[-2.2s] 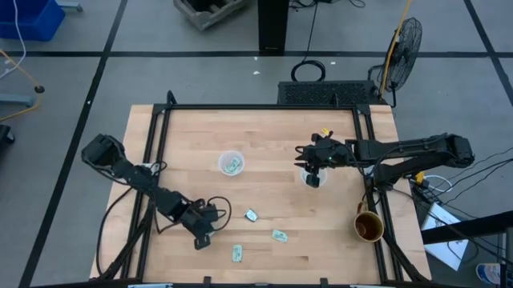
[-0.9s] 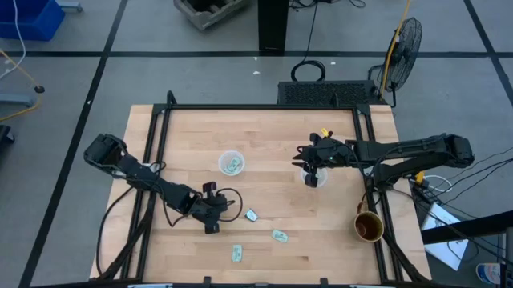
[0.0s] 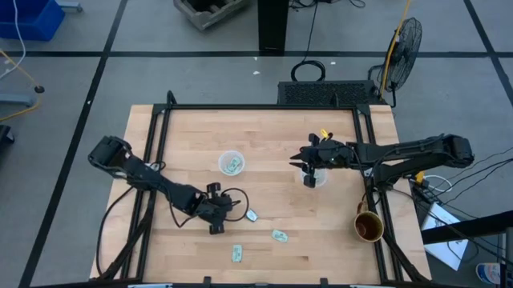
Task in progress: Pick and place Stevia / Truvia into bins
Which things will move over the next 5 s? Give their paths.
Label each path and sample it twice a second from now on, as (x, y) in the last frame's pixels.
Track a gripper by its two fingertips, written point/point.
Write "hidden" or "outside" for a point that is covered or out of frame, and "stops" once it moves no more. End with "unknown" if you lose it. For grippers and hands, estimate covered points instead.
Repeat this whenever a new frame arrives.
robot's left gripper: (228, 208)/(228, 210) (221, 202)/(222, 208) (217, 202)/(220, 209) (218, 204)/(218, 206) (228, 190)/(229, 192) (232, 161)/(233, 162) (231, 162)/(233, 165) (240, 156)/(241, 160) (258, 151)/(259, 155) (256, 144)/(257, 148) (255, 144)/(256, 148)
robot's right gripper: (290, 161)/(290, 158) (290, 163)/(290, 159) (290, 163)/(290, 159) (290, 163)/(290, 159) (289, 163)/(290, 159) (289, 163)/(290, 159) (289, 165)/(289, 161) (293, 194)/(291, 190) (296, 200)/(294, 195) (285, 195)/(284, 190) (275, 218)/(274, 212)

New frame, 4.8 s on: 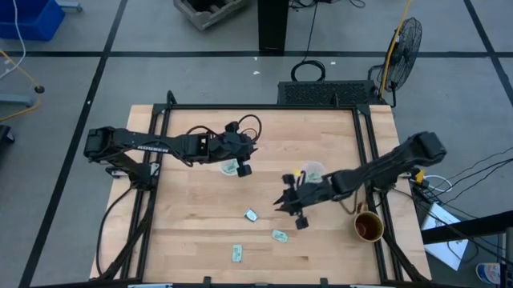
robot's left gripper: (256, 143)/(257, 148) (254, 144)/(256, 149) (254, 144)/(256, 149) (254, 144)/(256, 149) (254, 144)/(256, 149) (253, 145)/(255, 149) (253, 145)/(254, 149) (253, 145)/(254, 149) (254, 148)/(255, 152) (246, 199)/(245, 203) (255, 203)/(254, 207)
robot's right gripper: (275, 209)/(274, 205) (280, 236)/(277, 227) (279, 240)/(275, 232) (277, 226)/(274, 218) (277, 223)/(275, 218) (280, 209)/(279, 209) (313, 166)/(313, 165) (312, 174)/(313, 171) (305, 176)/(306, 170) (297, 174)/(297, 169) (296, 175)/(297, 169)

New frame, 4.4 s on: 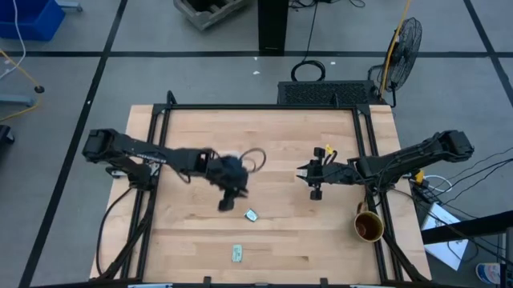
pale dark-edged sweetener packet: (251, 215) (251, 215) (251, 215) (251, 215) (251, 214) (248, 198) (244, 184) (239, 170) hidden (236, 165) (236, 165)
robot's left gripper: (248, 192)/(247, 197) (253, 201)/(252, 206) (256, 208)/(255, 213) (253, 209)/(252, 213) (250, 209)/(249, 210) (251, 194)/(251, 194) (234, 160)/(235, 160) (232, 158)/(232, 159) (232, 159)/(233, 162) (244, 198)/(243, 202) (247, 236)/(245, 240)

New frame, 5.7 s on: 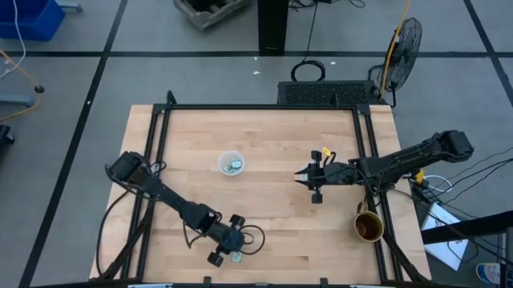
green sweetener packet: (236, 254) hidden (265, 187) (266, 187) (265, 187) (265, 188) (265, 186) hidden (309, 175) stops
robot's left gripper: (239, 247)/(237, 251) (249, 225)/(248, 228) (267, 181)/(267, 184) (272, 170)/(273, 174) (255, 141)/(257, 145) (250, 141)/(252, 145) (250, 141)/(252, 145) (247, 143)/(249, 147) (247, 143)/(249, 147) (248, 143)/(250, 146) (244, 143)/(246, 147)
robot's right gripper: (294, 179)/(295, 173) (294, 179)/(295, 173) (292, 190)/(291, 185) (277, 202)/(274, 193) (264, 198)/(262, 189) (265, 196)/(264, 188) (266, 189)/(266, 189) (281, 183)/(281, 182) (310, 176)/(310, 176) (310, 178)/(310, 176) (310, 169)/(310, 166)

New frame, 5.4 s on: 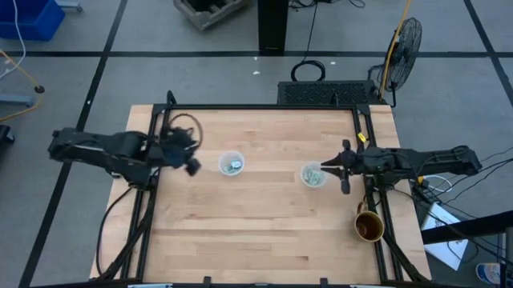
robot's left gripper: (199, 142)/(202, 145) (179, 141)/(182, 144) (198, 151)/(200, 155) (188, 144)/(190, 148) (198, 162)/(198, 166) stops
robot's right gripper: (322, 167)/(322, 164) (323, 170)/(323, 166) (327, 175)/(326, 172) (331, 174)/(330, 171) (325, 176)/(324, 173) stops

